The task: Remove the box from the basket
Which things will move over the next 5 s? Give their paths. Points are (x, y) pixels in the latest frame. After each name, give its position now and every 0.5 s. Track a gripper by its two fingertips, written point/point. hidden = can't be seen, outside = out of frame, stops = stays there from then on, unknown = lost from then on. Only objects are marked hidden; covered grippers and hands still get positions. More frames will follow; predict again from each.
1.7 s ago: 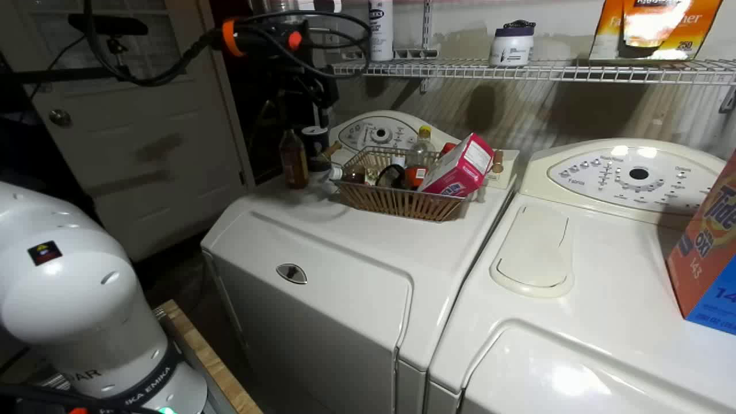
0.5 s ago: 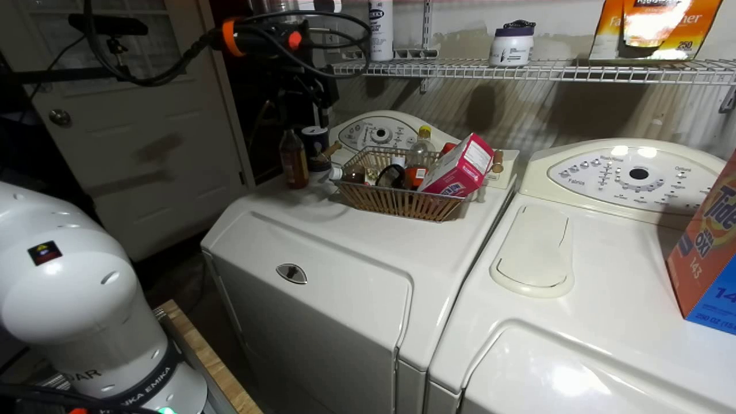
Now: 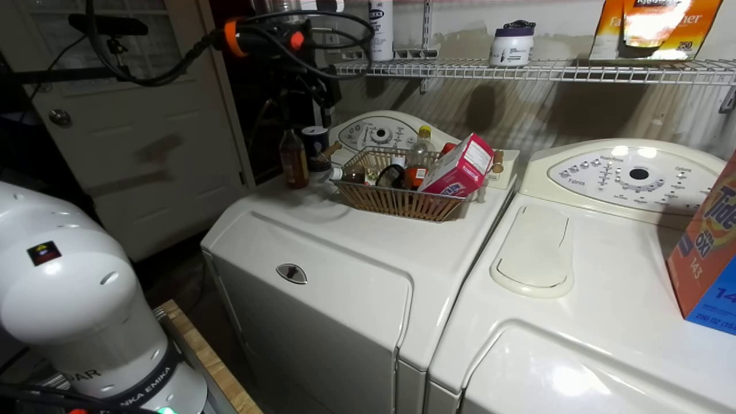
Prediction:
gripper: (326, 126)/(288, 120) (393, 134)/(348, 123) (440, 158)/(392, 135) (459, 156)/(411, 131) (468, 171)/(421, 147) (489, 182)/(445, 161) (496, 169)/(456, 149) (496, 169)/(456, 149) (486, 176)/(448, 154) (485, 189)/(450, 166) (475, 187)/(443, 164)

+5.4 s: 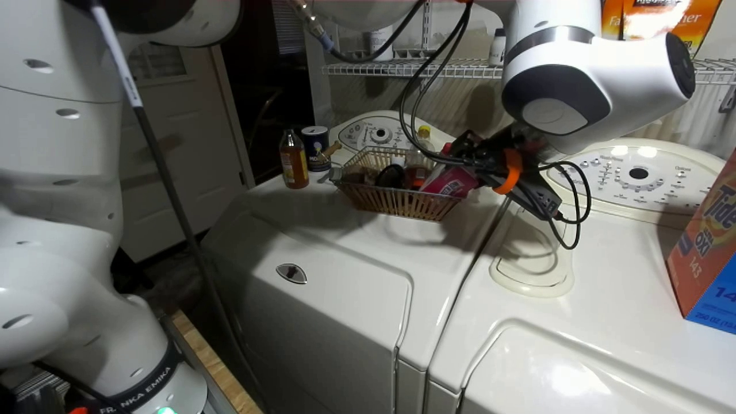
pink Sweet'N Low box: (454, 174) (455, 172) (455, 169) (459, 161) (477, 169) (502, 186) (538, 219) (580, 253) (614, 276) (627, 284) (629, 282)
gripper: (473, 185)/(448, 168) (473, 184)/(449, 167) (476, 175)/(451, 158) (481, 154)/(453, 137) (503, 146)/(471, 128) (529, 176)/(493, 153) (569, 213)/(526, 189) (615, 245)/(563, 222) (660, 267)/(599, 244) (680, 274)/(605, 250) (671, 247)/(590, 217)

